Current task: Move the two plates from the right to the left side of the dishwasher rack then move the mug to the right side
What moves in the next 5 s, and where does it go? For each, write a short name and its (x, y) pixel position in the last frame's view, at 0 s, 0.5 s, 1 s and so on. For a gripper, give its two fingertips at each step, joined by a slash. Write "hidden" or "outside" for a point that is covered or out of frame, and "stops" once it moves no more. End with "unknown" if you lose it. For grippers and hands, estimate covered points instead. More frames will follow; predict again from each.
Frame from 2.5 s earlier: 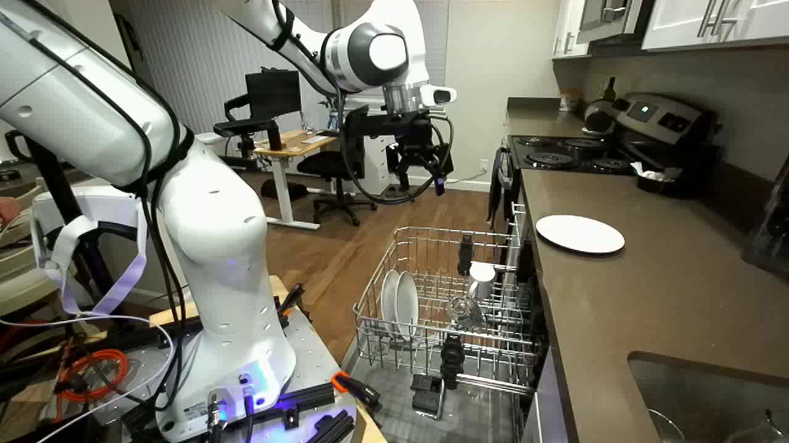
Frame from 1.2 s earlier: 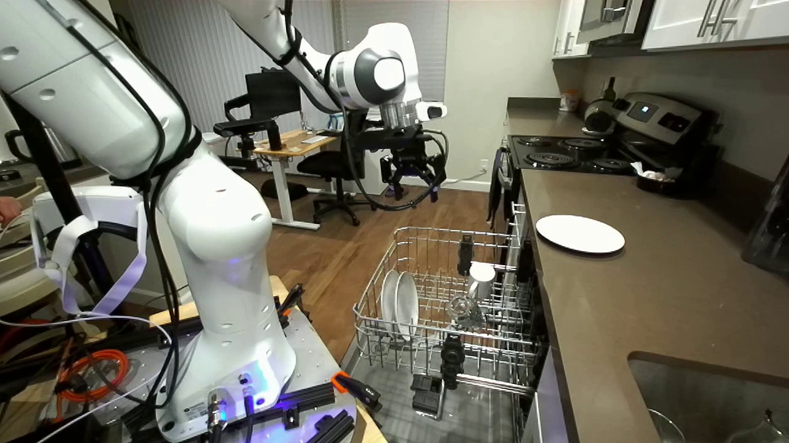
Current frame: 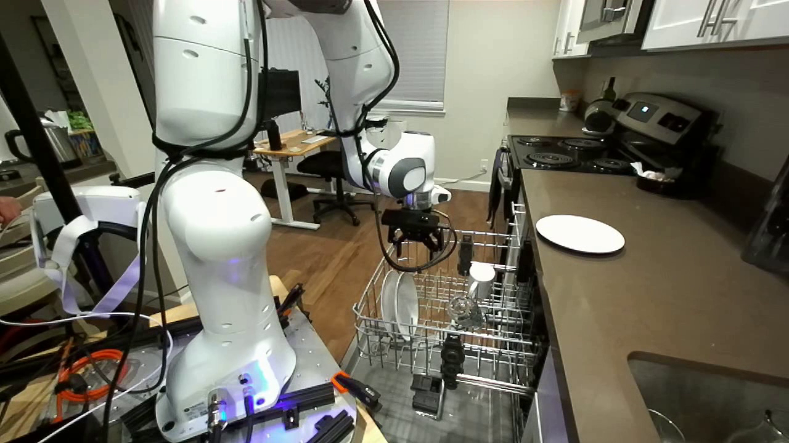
small white plate: (407, 305) (407, 305) (407, 305) (407, 305) (407, 305) (407, 305) (407, 302) (410, 285) (414, 267) (418, 244) (419, 237)
gripper: (429, 262)/(400, 257) (427, 266)/(398, 261) (426, 272)/(398, 266) (419, 285)/(392, 278) (422, 293)/(394, 285) (418, 298)/(395, 291) (410, 294)/(401, 291) (415, 277)/(410, 275) (416, 252)/(412, 251) (417, 227)/(412, 226) (417, 220)/(413, 220)

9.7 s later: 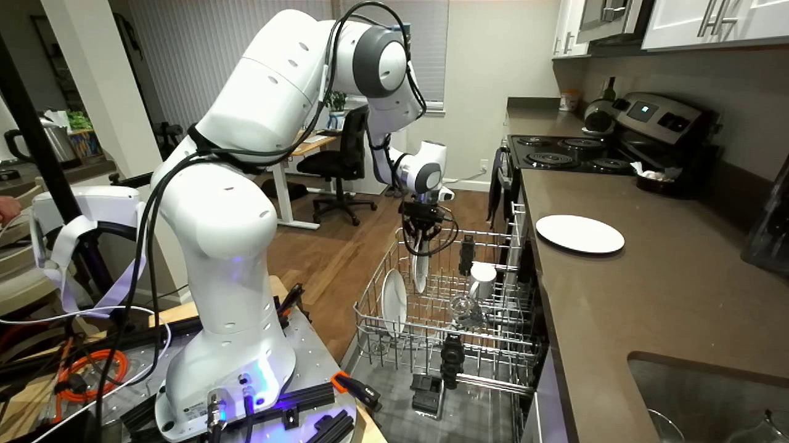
small white plate: (393, 303) (393, 303) (393, 303) (393, 303) (393, 303) (393, 303) (393, 303) (393, 303) (395, 301) (396, 296) (396, 284)
gripper: (420, 249)/(416, 248) (425, 254)/(414, 252) (432, 233)/(408, 229) (419, 244)/(391, 240) (405, 262)/(377, 258) (409, 276)/(380, 273) (406, 288)/(378, 284) (407, 295)/(384, 292) (394, 293)/(384, 291) (395, 281)/(391, 280) (394, 262)/(391, 262)

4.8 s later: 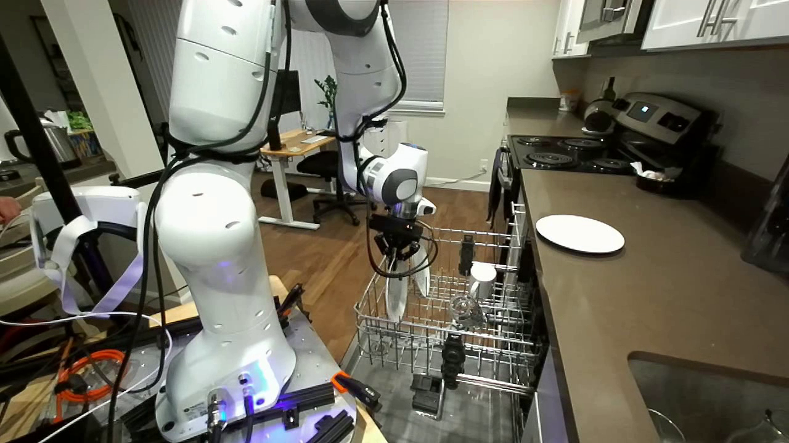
small white plate: (396, 288) (396, 279) (394, 268) (393, 261) (393, 256) (393, 252) (393, 250) (392, 250) (397, 247) stops
gripper: (393, 269)/(390, 268) (393, 257)/(390, 256) (392, 246)/(389, 246) (391, 239)/(388, 238) (391, 234)/(388, 233) (392, 229)/(389, 229) (389, 229)/(386, 229) (391, 229)/(388, 228) (396, 227)/(393, 226) (398, 233)/(396, 232) (399, 233)/(396, 232)

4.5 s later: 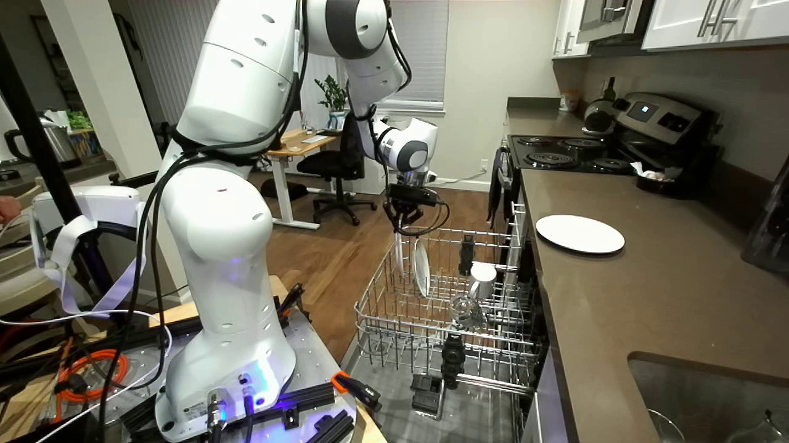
gripper: (398, 233)/(396, 232) (399, 233)/(396, 232) (399, 227)/(396, 227) (411, 215)/(408, 215) (412, 215)/(409, 215) (407, 218)/(405, 217) (407, 222)/(404, 221) (404, 226)/(401, 226) (403, 232)/(400, 232) (405, 238)/(402, 237) (406, 246)/(403, 245)

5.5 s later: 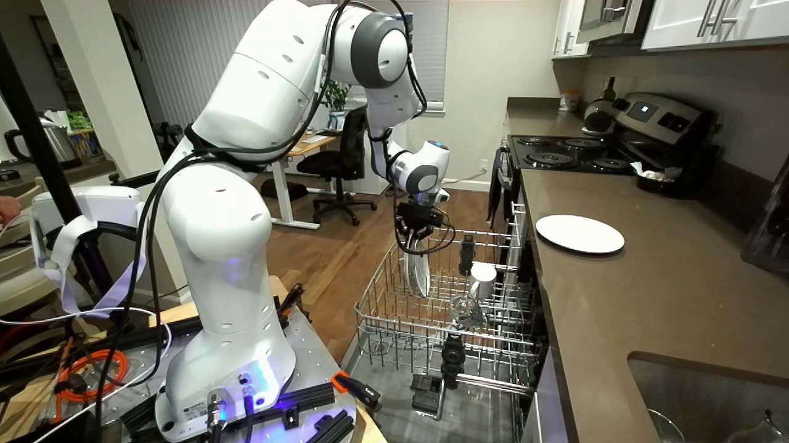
gripper: (408, 247)/(406, 246) (412, 244)/(410, 243) (419, 237)/(406, 234) (444, 219)/(418, 218) (470, 232)/(442, 231) (462, 252)/(436, 247) (465, 260)/(440, 253) (465, 260)/(440, 253) (480, 255)/(455, 248) (481, 267)/(457, 257) (476, 282)/(461, 274)

